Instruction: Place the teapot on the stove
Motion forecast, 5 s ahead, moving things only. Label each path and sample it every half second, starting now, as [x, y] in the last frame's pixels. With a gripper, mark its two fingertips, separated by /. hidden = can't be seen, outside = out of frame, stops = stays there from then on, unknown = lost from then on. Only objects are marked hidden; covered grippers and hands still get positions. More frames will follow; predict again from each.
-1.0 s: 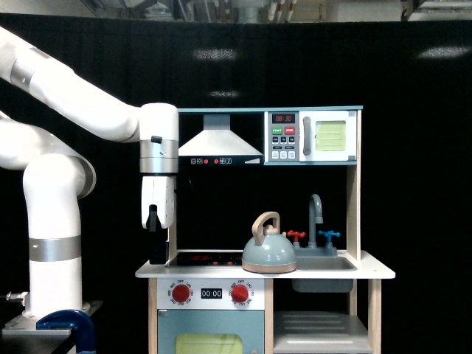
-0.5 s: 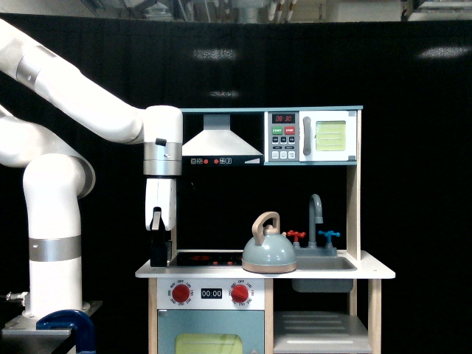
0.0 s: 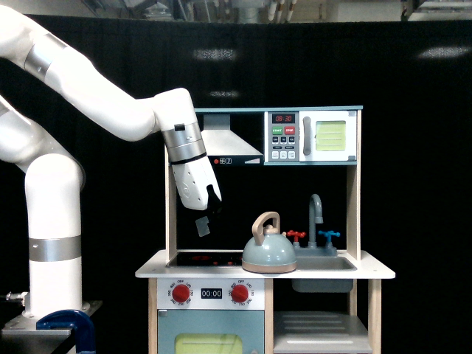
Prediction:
blue-gray toy teapot: [269, 247] [269, 247] [269, 247] [269, 247] [269, 247] [269, 247] [269, 247] [265, 247] [249, 238] [223, 235] [204, 235]
gripper: [195, 236]/[211, 241] [221, 229]/[253, 233] [228, 228]/[263, 233] [232, 224]/[266, 230] [240, 221]/[273, 227] [247, 219]/[279, 225] [259, 224]/[268, 225] [259, 226]/[259, 226] [243, 219]/[243, 219] [219, 216]/[219, 216] [201, 217]/[201, 217]

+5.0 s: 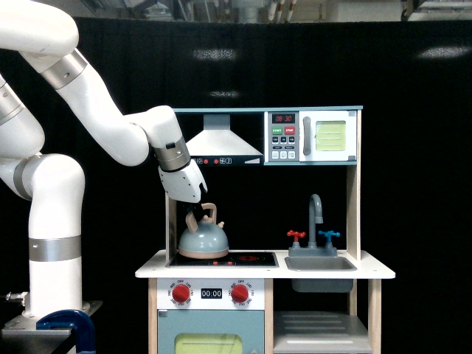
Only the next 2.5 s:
gripper: [201, 217]/[201, 217] [187, 213]/[206, 216] [182, 212]/[208, 217] [183, 211]/[209, 216] [177, 198]/[204, 203] [169, 185]/[197, 189]

